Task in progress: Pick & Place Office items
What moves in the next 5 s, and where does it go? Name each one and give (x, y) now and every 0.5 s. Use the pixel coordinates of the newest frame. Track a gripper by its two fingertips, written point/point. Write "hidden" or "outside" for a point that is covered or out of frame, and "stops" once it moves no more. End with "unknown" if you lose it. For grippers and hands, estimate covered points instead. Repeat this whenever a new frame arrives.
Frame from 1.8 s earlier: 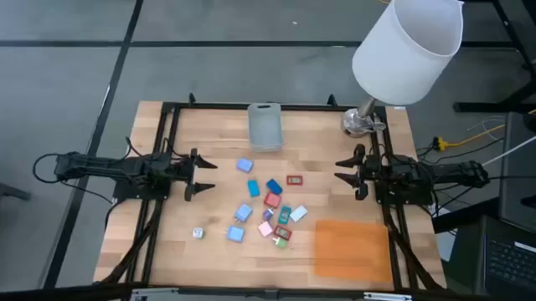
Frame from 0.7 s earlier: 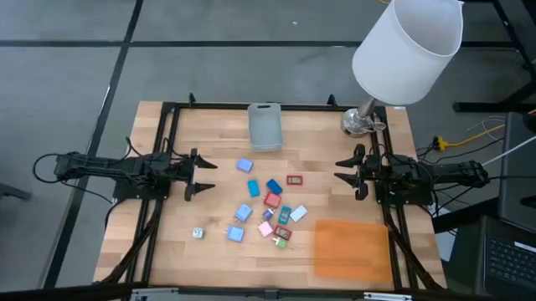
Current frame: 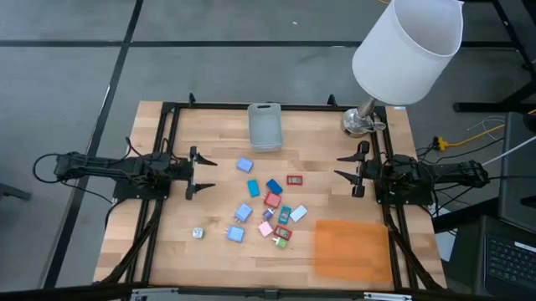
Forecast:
robot's left gripper: (218, 166)/(217, 185) (216, 158)/(215, 177) (192, 148)/(186, 170) (188, 146)/(179, 168) (185, 129)/(178, 146) (194, 127)/(185, 136) (198, 133)/(185, 138) (206, 124)/(201, 130) (228, 126)/(232, 133) (243, 139)/(245, 151) (244, 131)/(248, 146)
robot's right gripper: (334, 171)/(336, 160) (344, 178)/(343, 166) (355, 156)/(354, 146) (361, 136)/(358, 132) (361, 135)/(357, 132) (361, 136)/(356, 133) (361, 135)/(356, 133) (359, 131)/(354, 130) (324, 128)/(329, 122) (313, 114)/(319, 108) (285, 139)/(291, 131)

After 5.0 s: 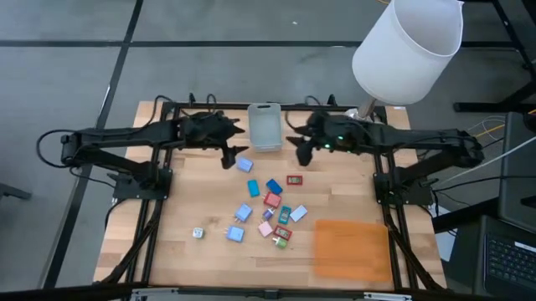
red eraser: (294, 180) (294, 180) (294, 180) (294, 180) (294, 180) (294, 180) hidden hidden (265, 145) hidden (264, 130)
robot's left gripper: (244, 131)/(248, 146) (226, 123)/(232, 140) (225, 132)/(230, 147) (224, 132)/(230, 147) (224, 132)/(230, 147) (224, 132)/(230, 147) (224, 132)/(230, 147) (223, 130)/(230, 145) (221, 124)/(229, 139) (218, 118)/(227, 131) (218, 118)/(227, 131)
robot's right gripper: (285, 139)/(291, 131) (290, 166)/(294, 158) (299, 178)/(300, 167) (299, 190)/(299, 180) (289, 182)/(290, 168) (292, 182)/(292, 169) (291, 186)/(291, 174) (290, 182)/(291, 175) (268, 172)/(270, 166) (265, 124)/(269, 119) (260, 122)/(265, 119)

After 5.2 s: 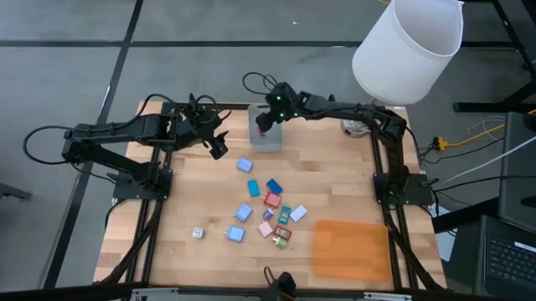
dark blue eraser: (274, 186) (274, 186) (274, 186) (274, 186) (274, 186) (274, 186) (274, 186) (273, 181) hidden (273, 121) (270, 129)
robot's left gripper: (218, 118)/(227, 131) (205, 115)/(215, 127) (199, 113)/(207, 121) (210, 136)/(215, 145) (212, 143)/(216, 153) (212, 145)/(216, 155) (211, 148)/(215, 158) (211, 147)/(215, 157) (211, 144)/(215, 154) stops
robot's right gripper: (256, 121)/(266, 115) (250, 121)/(257, 116) (249, 149)/(256, 140) (267, 179)/(276, 172) (270, 188)/(280, 182) (267, 187)/(276, 181) (268, 187)/(277, 182) (270, 181)/(276, 178) (251, 154)/(257, 152) (265, 122)/(271, 121) (265, 115)/(276, 113)

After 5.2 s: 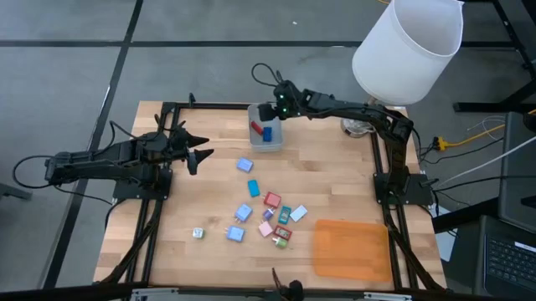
robot's left gripper: (210, 140)/(215, 150) (211, 154)/(216, 164) (212, 146)/(218, 156) (214, 149)/(218, 159) (214, 149)/(218, 159) (214, 148)/(219, 158) (214, 148)/(219, 159) (209, 143)/(216, 152) stops
robot's right gripper: (262, 114)/(272, 113) (243, 147)/(251, 145) (253, 182)/(262, 179) (251, 191)/(260, 187) (264, 225)/(273, 221) (287, 213)/(298, 210) (304, 205)/(305, 194) (297, 209)/(292, 199) (302, 217)/(297, 208) stops

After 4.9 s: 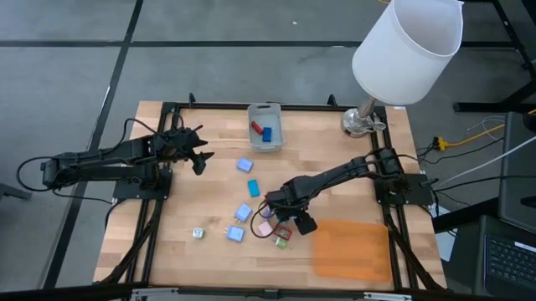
robot's left gripper: (208, 143)/(214, 153) (208, 144)/(215, 154) (210, 143)/(216, 152) (209, 143)/(216, 152) (209, 143)/(216, 152) (209, 143)/(216, 152) (217, 142)/(222, 151) (210, 140)/(216, 150) (184, 130)/(188, 137) (180, 130)/(183, 137) (181, 133)/(184, 140)
robot's right gripper: (299, 220)/(295, 211) (291, 203)/(289, 195) (273, 166)/(273, 158) (263, 120)/(268, 115) (255, 126)/(260, 122) (249, 128)/(259, 124) (236, 176)/(243, 172) (240, 187)/(250, 184) (245, 187)/(256, 185) (247, 189)/(258, 187) (252, 190)/(259, 189)

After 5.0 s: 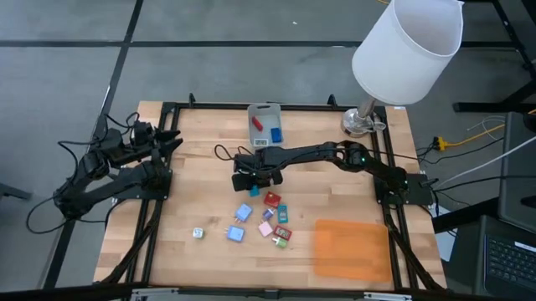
teal eraser: (253, 188) (246, 184) (239, 161) (253, 130) (268, 113) hidden (270, 120) stops
robot's left gripper: (181, 133)/(184, 140) (181, 132)/(184, 140) (181, 132)/(184, 140) (181, 132)/(184, 139) (180, 131)/(184, 138) (187, 127)/(191, 134) (197, 122)/(201, 129) (201, 129)/(203, 137) (202, 133)/(203, 141) (203, 137)/(203, 144) (203, 138)/(203, 145)
robot's right gripper: (252, 190)/(259, 189) (248, 188)/(255, 187) (229, 162)/(236, 161) (250, 125)/(257, 124) (262, 112)/(274, 111) (246, 133)/(255, 131) (263, 195)/(270, 186) (256, 224)/(265, 216) (251, 223)/(259, 219) (241, 184)/(246, 175) (225, 236)/(225, 222)

